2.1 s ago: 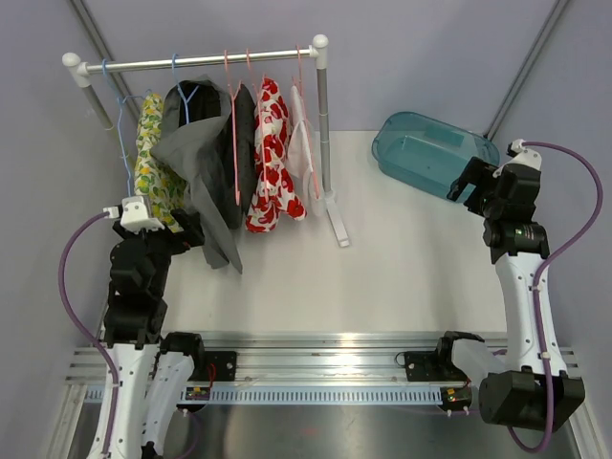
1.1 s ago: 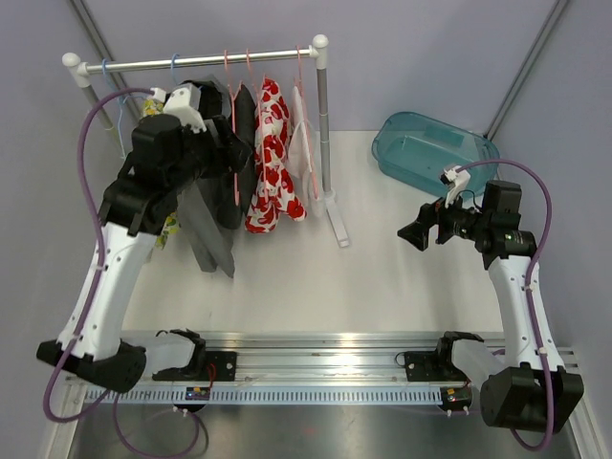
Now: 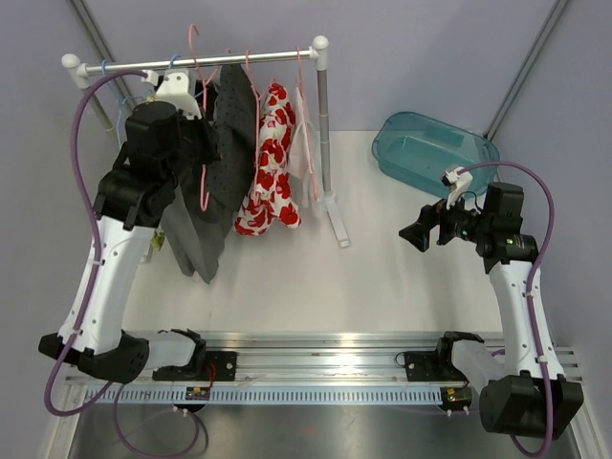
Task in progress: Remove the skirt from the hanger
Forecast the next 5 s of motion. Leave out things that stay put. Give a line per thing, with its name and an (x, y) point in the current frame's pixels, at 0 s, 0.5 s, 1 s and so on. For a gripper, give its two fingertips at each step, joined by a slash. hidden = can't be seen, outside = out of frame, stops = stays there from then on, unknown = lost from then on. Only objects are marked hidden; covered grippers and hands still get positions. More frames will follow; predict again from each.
dark dotted skirt: (228, 148) (208, 184) (201, 208) (287, 224) (334, 232) (328, 212) (341, 211) (384, 190) (413, 183) (413, 180) (380, 177)
red floral skirt: (271, 166) (270, 169) (264, 163) (266, 156) (266, 157) (269, 153) (269, 155) stops
pink wire hanger: (206, 117) (171, 168) (150, 150) (279, 122) (348, 147) (349, 133) (341, 141) (334, 167) (326, 178) (308, 180) (273, 177)
robot's left gripper: (217, 134)/(218, 134) (187, 190)/(187, 190) (158, 212)/(159, 212) (279, 167)/(279, 167) (357, 178)/(357, 178) (368, 159)/(368, 159) (361, 162)/(362, 162) (337, 188)/(337, 188) (327, 202)/(327, 202) (317, 208)/(317, 208) (269, 201)/(269, 201)
robot's right gripper: (401, 232)/(423, 216) (400, 235)/(422, 218) (402, 245)/(417, 217) (403, 242)/(412, 205) (374, 235)/(386, 205) (352, 224)/(370, 194) (361, 194)/(361, 194) (422, 147)/(422, 147) (483, 118)/(483, 118) (487, 144)/(487, 144) (492, 179)/(492, 179)

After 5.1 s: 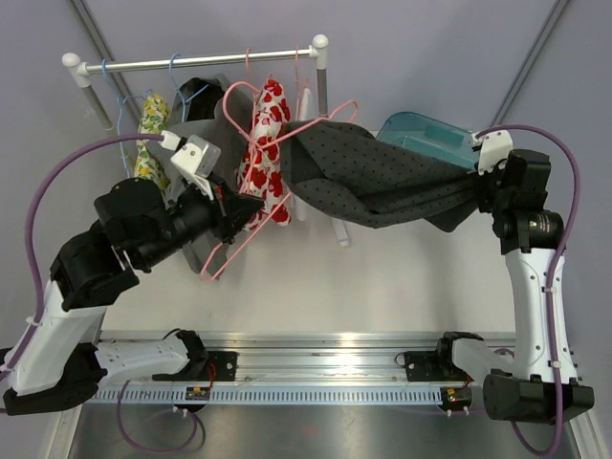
dark dotted skirt: (375, 177) (384, 258) (382, 257) (382, 257) (382, 257) (382, 257) (382, 257) (382, 257) (381, 256) (406, 197) (449, 119)
pink wire hanger: (268, 177) (238, 160) (186, 158) (194, 178) (215, 147) (228, 125) stops
robot's left gripper: (263, 200)/(263, 200) (231, 185)/(231, 185) (188, 185)/(188, 185) (193, 203)/(193, 203) (212, 166)/(212, 166) (227, 136)/(227, 136) (220, 146)/(241, 147) (188, 151)/(228, 153) (199, 220)/(232, 232) (210, 243)/(239, 256) (210, 243)/(239, 256)
robot's right gripper: (486, 187)/(486, 187) (450, 216)/(451, 216) (419, 235)/(447, 221) (416, 237)/(444, 222) (414, 239)/(441, 223) (411, 241)/(437, 224) (412, 242)/(438, 224) (422, 231)/(452, 213) (414, 228)/(429, 220) (441, 136)/(441, 136) (499, 28)/(499, 28)

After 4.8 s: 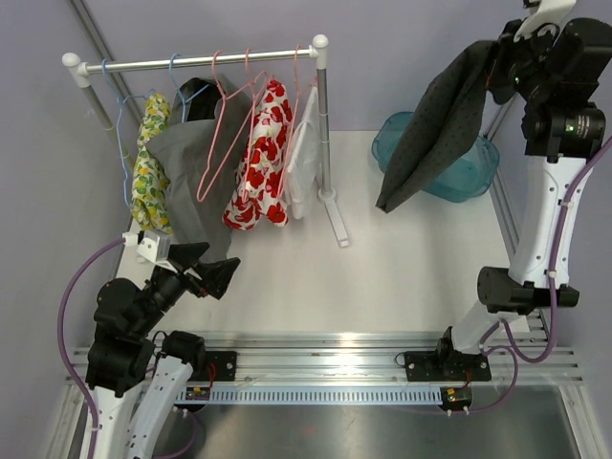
dark dotted skirt: (443, 122) (459, 113) (457, 129) (446, 144) (440, 140) (435, 138) (436, 149) (439, 158) stops
robot's left gripper: (209, 243)/(238, 257) (211, 243)/(240, 255) (212, 243)/(240, 254) (212, 243)/(241, 254) (214, 241)/(242, 251) (215, 241)/(242, 251) (214, 240)/(241, 252) (218, 209)/(244, 226) (269, 165)/(297, 178) (287, 131)/(309, 135) (294, 128)/(294, 128)
robot's right gripper: (483, 49)/(483, 49) (516, 33)/(516, 33) (524, 38)/(524, 38) (506, 57)/(506, 57) outside (463, 80)/(463, 80) (458, 116)/(458, 116) (439, 175)/(450, 175) (435, 171)/(462, 161) (407, 227)/(422, 215) (407, 228)/(421, 215)

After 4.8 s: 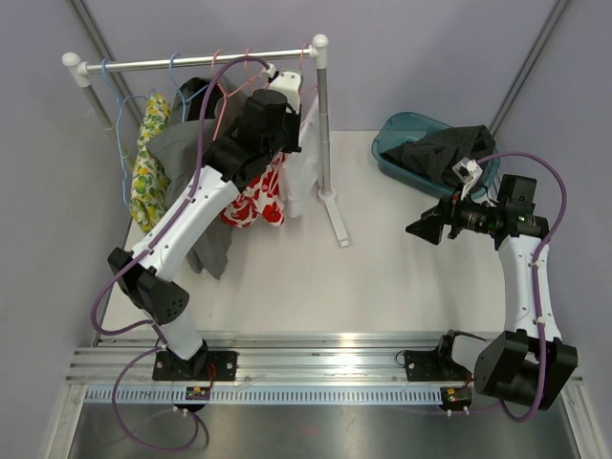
white skirt: (301, 160) (298, 180) (294, 200) (298, 218) (288, 229) (293, 226) (361, 189) (380, 252) (380, 259) (387, 245) (391, 240)
red floral skirt: (260, 159) (264, 156) (269, 154) (273, 150) (266, 153) (269, 155) (266, 156) (268, 156) (263, 158) stops
pink wire hanger: (297, 119) (284, 144) (271, 169) (267, 189) (262, 193) (257, 196) (257, 211) (252, 190) (274, 138) (283, 120) (286, 118)
robot's left gripper: (295, 130)/(295, 130) (277, 114)/(277, 114) (269, 171)/(269, 171) (272, 196)/(273, 196) (273, 200)/(273, 200) (266, 205)/(266, 205) (264, 219)/(265, 219) (265, 202)/(265, 202) (275, 149)/(276, 149) (285, 125)/(285, 125) (272, 126)/(298, 125)
robot's right gripper: (407, 228)/(421, 215) (407, 228)/(422, 215) (391, 246)/(397, 225) (305, 208)/(319, 185) (304, 190)/(317, 176) (309, 188)/(309, 188) (372, 152)/(372, 152) (389, 228)/(389, 228) (385, 239)/(407, 217) (388, 239)/(408, 217) (385, 248)/(401, 224)

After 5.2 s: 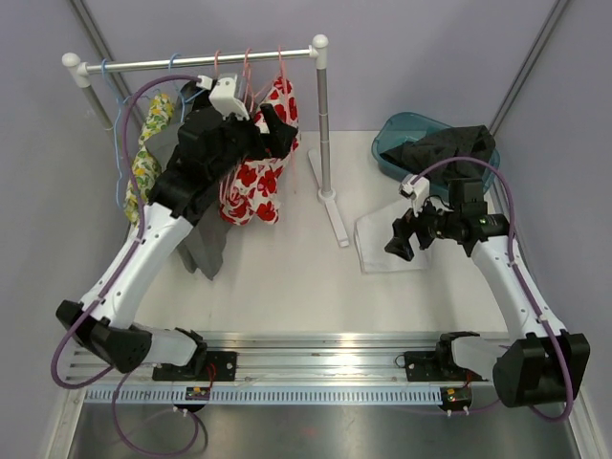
white skirt: (391, 240) (391, 240) (392, 239) (396, 229) (412, 136) (418, 117) (419, 147) (415, 155) stops
robot's left gripper: (260, 128)/(294, 129) (223, 184)/(257, 197) (213, 231)/(245, 246) (211, 242)/(242, 256) (215, 245)/(244, 257) (214, 247)/(243, 258) (214, 246)/(243, 257) (217, 242)/(246, 252) (225, 183)/(258, 186) (244, 145)/(274, 144) (257, 138)/(258, 138)
robot's right gripper: (386, 247)/(404, 226) (397, 223)/(425, 216) (396, 221)/(419, 216) (401, 203)/(401, 203) (430, 106)/(430, 106) (423, 92)/(423, 92) (431, 134)/(431, 134) (423, 155)/(444, 152) (419, 154)/(445, 144) (395, 221)/(408, 214) (398, 220)/(412, 212)

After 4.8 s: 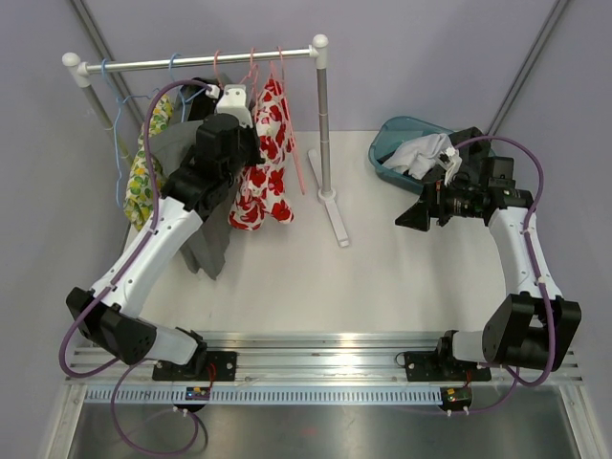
red floral skirt: (264, 161) (257, 167) (251, 171) (249, 174) (257, 217) (263, 243) (264, 244) (264, 240) (311, 229) (397, 254) (401, 274)
pink wire hanger: (256, 123) (252, 120) (246, 115) (238, 122) (242, 172) (245, 204) (244, 207) (242, 208) (238, 219) (236, 222) (237, 200)
robot's left gripper: (258, 140)/(258, 140) (256, 136)/(256, 136) (246, 127)/(246, 127) (238, 133)/(239, 133) (239, 192)/(240, 192) (244, 213)/(245, 213) (246, 211)/(246, 211) (240, 213)/(240, 213) (237, 231)/(237, 231) (232, 233)/(232, 233) (233, 216)/(234, 216)
robot's right gripper: (397, 221)/(411, 212) (399, 219)/(414, 211) (400, 220)/(415, 211) (401, 220)/(415, 211) (389, 238)/(399, 221) (303, 285)/(303, 252) (253, 296)/(266, 267) (264, 275)/(264, 275) (373, 205)/(373, 205) (415, 191)/(415, 191) (389, 242)/(406, 219)

